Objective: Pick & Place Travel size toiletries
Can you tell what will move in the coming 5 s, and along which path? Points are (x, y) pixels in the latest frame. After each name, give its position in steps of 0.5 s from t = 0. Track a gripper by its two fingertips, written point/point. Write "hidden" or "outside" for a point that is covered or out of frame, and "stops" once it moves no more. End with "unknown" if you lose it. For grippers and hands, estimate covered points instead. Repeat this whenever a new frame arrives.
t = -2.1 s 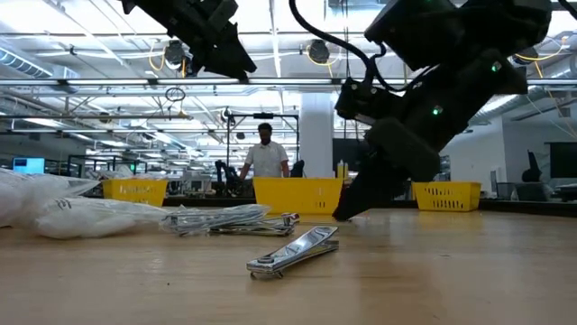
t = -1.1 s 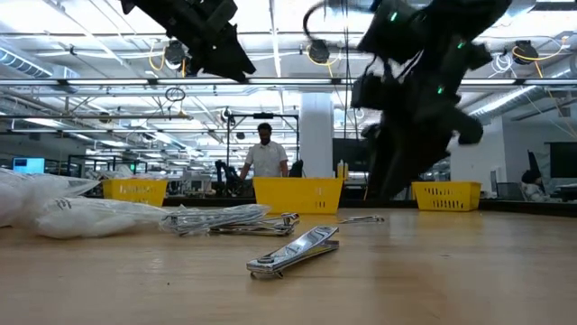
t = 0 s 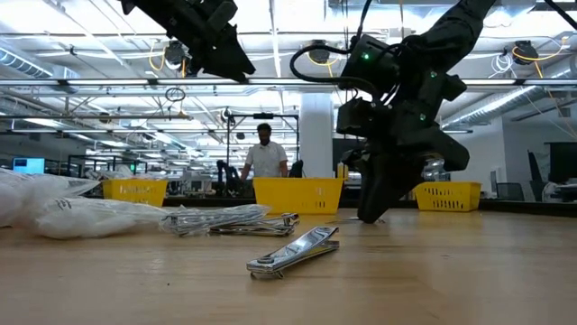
small silver nail clipper: (355, 220) (352, 217) (345, 218) (344, 218) (339, 218) (332, 219) (330, 219) (332, 219) (344, 219) (353, 215) (356, 209)
robot's left gripper: (247, 80)/(254, 73) (247, 80)/(254, 73) (247, 80)/(254, 73) (247, 80)/(254, 73) (247, 80)/(254, 73) (247, 80)/(254, 73) (246, 84)/(253, 76) (265, 183)/(268, 176) (293, 209)/(297, 205) stops
robot's right gripper: (378, 242)/(376, 241) (365, 222)/(364, 222) (351, 181)/(350, 181) (359, 209)/(353, 208) (359, 236)/(356, 235) (376, 258)/(376, 258) (363, 246)/(363, 246) (353, 237)/(353, 237) (352, 206)/(352, 206) (375, 213)/(375, 213) (366, 208)/(366, 208)

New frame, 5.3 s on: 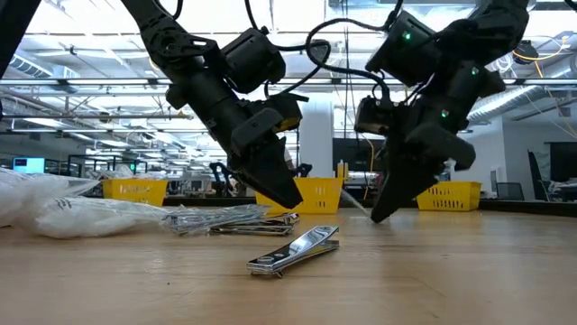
robot's left gripper: (294, 207)/(299, 203) (301, 201)/(305, 197) (328, 172)/(339, 160) (329, 201)/(342, 188) (341, 186)/(354, 170) (342, 185)/(356, 168) (345, 182)/(359, 164) (349, 200)/(364, 183) (353, 192)/(359, 184) (360, 183)/(360, 183) (362, 180)/(362, 180)
robot's right gripper: (371, 225)/(371, 225) (375, 234)/(375, 234) (375, 234)/(375, 234) (372, 233)/(372, 233) (372, 232)/(372, 232) (372, 232)/(372, 232) (371, 232)/(371, 232) (370, 231)/(370, 231) (370, 231)/(370, 231) (370, 231)/(370, 231) (359, 159)/(354, 163)

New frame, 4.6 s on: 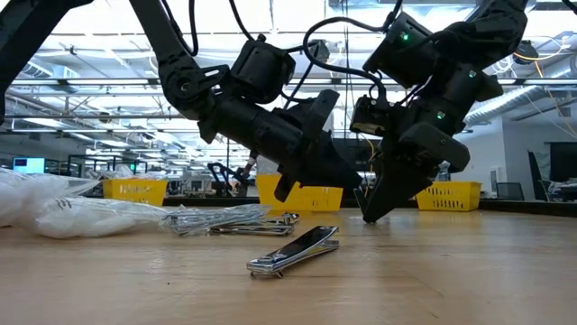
small silver nail clipper: (362, 200) (366, 195) (302, 107) (274, 146) (283, 164) hidden hidden hidden hidden hidden hidden
large silver nail clipper: (294, 253) (294, 253) (294, 253) (294, 253) (294, 253) (294, 253) (294, 253) (277, 258) (267, 256) (267, 256) (221, 254)
robot's left gripper: (360, 183)/(360, 183) (364, 171)/(364, 171) (307, 93)/(307, 93) (282, 134)/(282, 134) (285, 155)/(288, 154) (275, 122)/(286, 115) (264, 31)/(271, 12) (263, 24)/(269, 4) (262, 27)/(268, 8) (260, 31)/(267, 12) (260, 32)/(267, 14)
robot's right gripper: (369, 230)/(369, 230) (357, 121)/(350, 131) (352, 54)/(349, 64) (346, 81)/(346, 87) (346, 90)/(346, 96) (353, 70)/(346, 80) (324, 129)/(298, 139) (320, 245)/(296, 249) (313, 237)/(303, 237) (307, 242)/(261, 239) (279, 247)/(270, 247)

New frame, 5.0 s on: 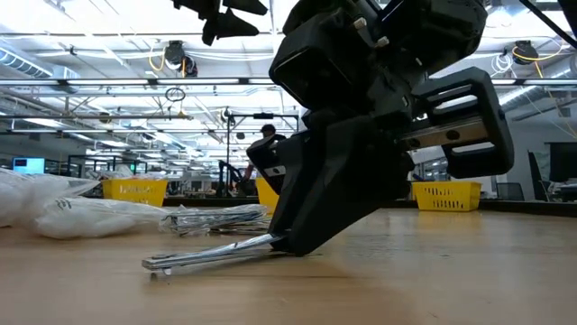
large silver nail clipper: (221, 254) (268, 119) (293, 130) (294, 164) hidden hidden hidden hidden hidden hidden hidden
robot's left gripper: (260, 32)/(267, 14) (257, 39)/(264, 21) (256, 39)/(263, 26) (256, 39)/(262, 28) (248, 57)/(250, 51) (202, 175)/(187, 175) (181, 210)/(157, 210) (187, 203)/(161, 200) (204, 214)/(187, 223) (218, 218)/(198, 220) (241, 211)/(216, 218)
robot's right gripper: (279, 247)/(270, 247) (267, 133)/(262, 134) (284, 127)/(285, 127) (302, 161)/(304, 162) (292, 143)/(303, 147) (279, 54)/(281, 68) (290, 59)/(288, 74) (291, 52)/(288, 70) (292, 45)/(288, 64) (302, 68)/(298, 86) (301, 83)/(297, 100)

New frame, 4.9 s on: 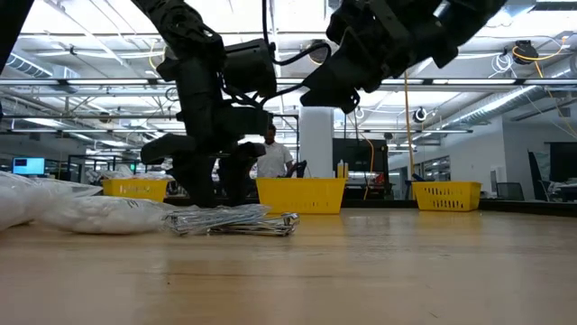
robot's left gripper: (238, 212)/(212, 219) (241, 214)/(216, 219) (235, 215)/(226, 217) (233, 216)/(231, 216) (272, 137)/(271, 137) (284, 138)/(285, 137) (283, 165)/(290, 162) (260, 146)/(260, 139) (241, 180)/(219, 183) (240, 226)/(223, 229) (230, 244)/(218, 246)
robot's right gripper: (301, 85)/(298, 102) (302, 85)/(297, 101) (303, 87)/(298, 103) (305, 63)/(303, 75) (327, 62)/(329, 70) (342, 48)/(343, 58) stops

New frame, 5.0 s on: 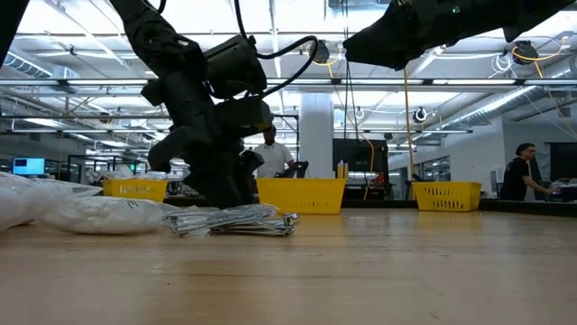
plastic-wrapped toiletry: (242, 213) (257, 173) (272, 133) (280, 136) hidden hidden hidden hidden hidden hidden hidden
plastic-wrapped toiletry: (217, 218) (217, 218) (217, 218) (217, 218) (217, 218) (217, 218) (217, 218) (217, 217) (217, 217) (209, 148) (275, 59)
white plastic bag: (108, 215) (108, 215) (108, 215) (108, 215) (108, 215) (108, 215) (108, 215) (107, 214) (105, 214) (79, 213) (79, 213)
robot's left gripper: (230, 244)/(218, 246) (223, 196)/(220, 196) (276, 113)/(275, 113) (292, 140)/(293, 139) (282, 148)/(289, 145) (269, 135)/(267, 129) (221, 157)/(205, 156) (202, 227)/(194, 228) (178, 244)/(173, 246) (193, 169)/(190, 168) (272, 71)/(272, 70)

